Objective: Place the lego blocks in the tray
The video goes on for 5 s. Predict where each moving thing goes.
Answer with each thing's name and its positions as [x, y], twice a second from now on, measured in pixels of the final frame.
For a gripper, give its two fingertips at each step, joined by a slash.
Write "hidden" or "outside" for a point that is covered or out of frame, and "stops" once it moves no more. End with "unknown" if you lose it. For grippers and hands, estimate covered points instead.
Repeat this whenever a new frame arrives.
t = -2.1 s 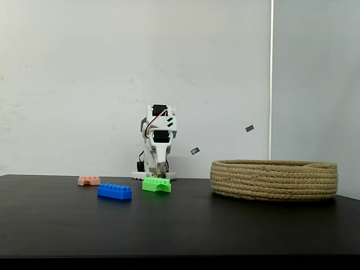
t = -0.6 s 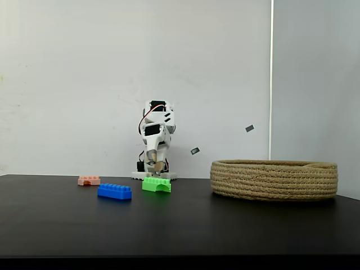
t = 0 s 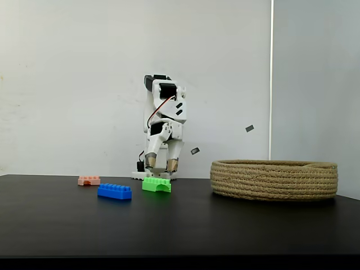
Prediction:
blue lego block: [115, 191] [115, 191] [115, 191] [115, 191] [115, 191] [115, 191] [115, 191] [115, 191] [115, 191] [118, 187] [200, 143]
gripper: [172, 176]/[151, 170] [164, 191]/[136, 187] [167, 180]/[161, 179] [236, 145]/[233, 141] [243, 154]/[226, 143] [171, 164]/[138, 157] [143, 188]/[102, 176] [139, 198]/[99, 187] [118, 211]/[87, 203] [125, 196]/[117, 194] [214, 146]/[211, 144]

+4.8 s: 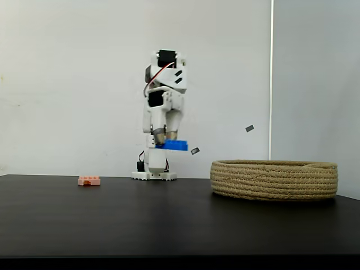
blue lego block: [172, 145] [244, 141] hidden hidden hidden hidden hidden hidden hidden hidden hidden
pink lego block: [89, 181] [89, 181] [89, 181] [89, 181] [89, 181] [89, 181] [87, 180] [102, 160] [181, 131] hidden hidden
gripper: [174, 151]/[168, 149] [237, 147]/[235, 143] [218, 153]/[216, 139] [146, 162]/[147, 158] [98, 167]/[106, 165] [90, 185]/[97, 187] [86, 194]/[90, 196] [104, 173]/[105, 174] [185, 139]/[184, 137] [235, 136]/[236, 119] [201, 141]/[198, 132]

